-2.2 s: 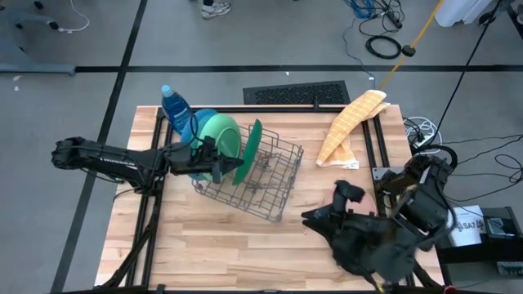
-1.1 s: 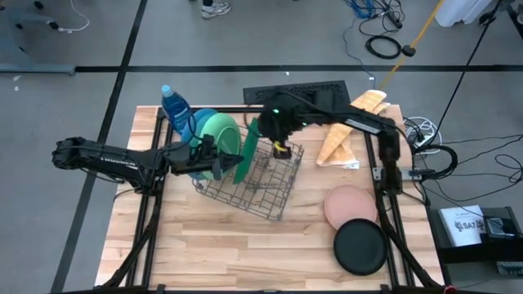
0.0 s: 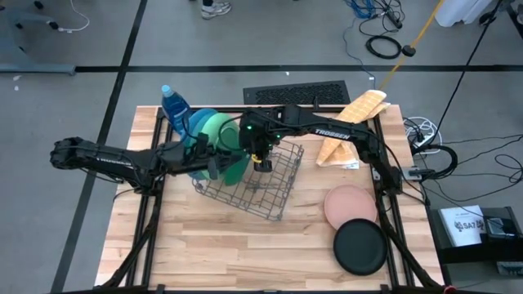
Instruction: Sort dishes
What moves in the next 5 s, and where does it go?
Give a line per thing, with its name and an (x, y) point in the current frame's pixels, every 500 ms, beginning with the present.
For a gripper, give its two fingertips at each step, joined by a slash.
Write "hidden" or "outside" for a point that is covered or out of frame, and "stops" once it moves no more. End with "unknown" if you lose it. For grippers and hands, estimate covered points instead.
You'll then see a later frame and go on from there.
dark green plate: (239, 153) (235, 151) (229, 150) (227, 150) stops
robot's left gripper: (239, 154)/(240, 158) (236, 145)/(239, 150) (233, 136)/(237, 144) (230, 137)/(235, 147) (227, 139)/(233, 149) (217, 135)/(224, 144) (215, 148)/(220, 160) (235, 175)/(236, 183) (231, 210)/(231, 210) (228, 217)/(228, 217) (229, 214)/(228, 214)
robot's right gripper: (249, 153)/(249, 153) (249, 153)/(249, 153) (249, 153)/(249, 153) (249, 153)/(249, 153) (243, 157)/(243, 157) (236, 152)/(236, 152) (254, 163)/(254, 163) (299, 196)/(299, 196) (333, 226)/(333, 226) (322, 245)/(333, 238) (325, 256)/(336, 252)

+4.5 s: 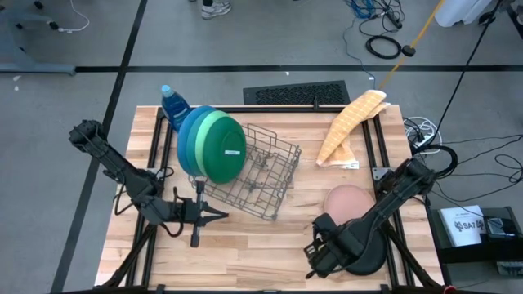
black plate: (360, 247) (358, 249) (355, 250) (352, 252) (321, 237) (285, 238) (263, 234) (259, 229) (257, 225) (253, 202) (252, 168)
robot's left gripper: (228, 217)/(228, 217) (229, 214)/(228, 214) (228, 216)/(228, 217) (228, 219)/(228, 220) (228, 219)/(228, 220) (230, 219)/(224, 232) (237, 218)/(228, 234) (244, 226)/(234, 241) (242, 229)/(242, 230) (238, 216)/(237, 217) (243, 184)/(243, 185)
robot's right gripper: (322, 245)/(333, 238) (325, 256)/(336, 252) (329, 258)/(337, 256) (329, 260)/(329, 260) (308, 259)/(308, 259) (291, 269)/(291, 269) (286, 258)/(286, 258) (284, 252)/(284, 252) (283, 247)/(283, 247) (280, 228)/(277, 214) (301, 192)/(304, 175)

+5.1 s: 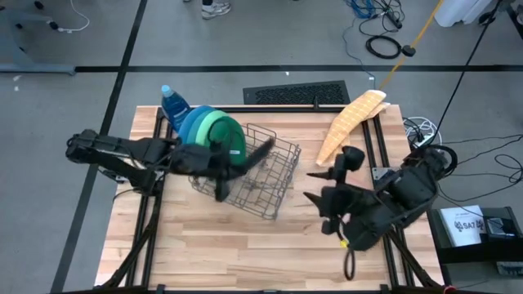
robot's left gripper: (246, 173)/(246, 174) (251, 158)/(251, 158) (250, 158)/(251, 158) (250, 160)/(251, 160) (251, 161)/(253, 162) (251, 162)/(255, 166) (244, 156)/(250, 162) (259, 176)/(260, 185) (268, 174)/(268, 174) (262, 164)/(262, 164) (245, 153)/(245, 153)
robot's right gripper: (304, 192)/(307, 175) (302, 223)/(306, 207) (304, 236)/(309, 221) (304, 236)/(309, 222) (306, 239)/(311, 225) (306, 239)/(311, 225) (306, 239)/(311, 225) (305, 238)/(310, 223) (303, 234)/(308, 220) stops

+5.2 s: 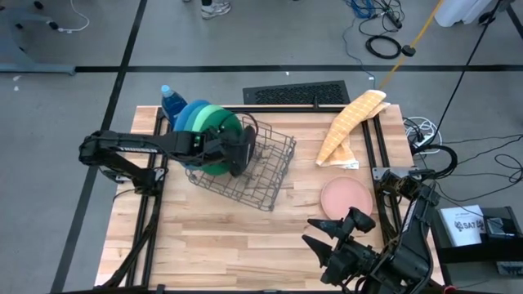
pink plate: (346, 201) (346, 201) (346, 201) (346, 201) (346, 201) (346, 201) (344, 202) (320, 221) (294, 229) (283, 232) (280, 231)
robot's left gripper: (238, 149)/(238, 149) (242, 145)/(242, 145) (229, 159)/(229, 159) (228, 174)/(228, 174) (226, 180)/(226, 180) (224, 182)/(224, 183) (224, 182)/(224, 183) (228, 186)/(228, 187) (239, 202)/(236, 213) (250, 208)/(244, 219) (251, 219)/(247, 225)
robot's right gripper: (303, 234)/(308, 220) (302, 233)/(307, 218) (296, 233)/(299, 218) (326, 241)/(330, 229) (335, 233)/(339, 222) (343, 228)/(347, 217) (341, 228)/(342, 223) (325, 242)/(325, 242) (314, 257)/(314, 257) (306, 259)/(306, 259) (302, 257)/(302, 257)

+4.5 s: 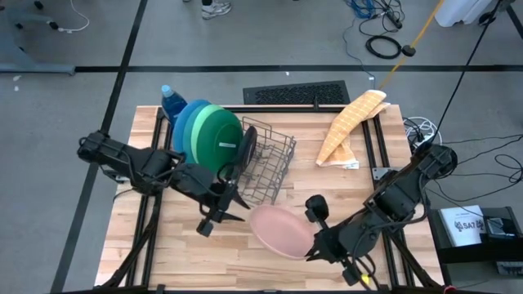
dark green plate: (220, 142) (220, 142) (220, 142) (220, 142) (220, 142) (220, 142) (211, 133) (206, 127) stops
black plate: (245, 149) (245, 149) (245, 149) (245, 149) (245, 149) (245, 149) (238, 139) (233, 132) stops
pink plate: (283, 232) (280, 231) (278, 230) (275, 229) (269, 218) (264, 206) (261, 182) (251, 147) (247, 124) stops
wire dish rack: (241, 162) (241, 162) (241, 162) (241, 162) (241, 162) (241, 162) (233, 149) (228, 142) stops
light green plate: (212, 138) (212, 138) (212, 138) (212, 138) (212, 138) (212, 138) (203, 130) (198, 126) stops
teal plate: (204, 137) (204, 137) (204, 137) (204, 137) (204, 137) (204, 137) (194, 131) (189, 127) stops
blue plate: (195, 135) (195, 135) (195, 135) (195, 135) (195, 135) (195, 135) (186, 129) (181, 126) stops
robot's left gripper: (250, 208)/(244, 219) (251, 219)/(247, 225) (249, 225)/(249, 225) (251, 223)/(245, 232) (247, 230)/(246, 231) (242, 222)/(241, 222) (254, 181)/(254, 182) (244, 164)/(244, 164) (253, 136)/(253, 136) (257, 126)/(258, 126) (252, 123)/(252, 123)
robot's right gripper: (306, 259)/(306, 259) (302, 257)/(302, 257) (300, 258)/(299, 256) (297, 255)/(297, 254) (293, 250)/(293, 249) (289, 236)/(286, 223) (291, 211)/(290, 197) (292, 214)/(291, 200) (284, 215)/(284, 202) (285, 223)/(284, 210) (291, 226)/(290, 214)

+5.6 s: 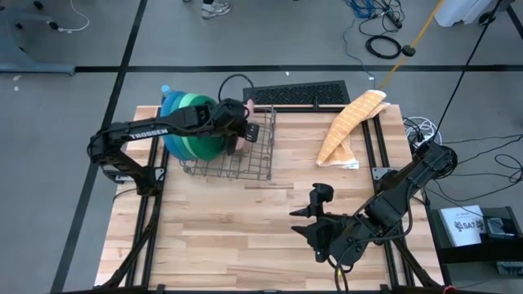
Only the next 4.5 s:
pink plate: (244, 126) (232, 120) (237, 119) (238, 122) (238, 125) (239, 128) stops
robot's left gripper: (251, 126)/(251, 126) (238, 121)/(239, 121) (241, 121)/(242, 121) (248, 131)/(248, 131) (243, 126)/(243, 126) (242, 130)/(243, 130) (241, 130)/(241, 130) (241, 131)/(242, 131) (242, 133)/(245, 134) (238, 130)/(244, 132)
robot's right gripper: (291, 226)/(290, 214) (291, 226)/(290, 214) (290, 225)/(289, 213) (290, 225)/(289, 213) (290, 225)/(289, 213) (289, 224)/(288, 212) (289, 224)/(288, 212) (288, 225)/(288, 212) (269, 189)/(272, 177) (261, 166)/(263, 155)

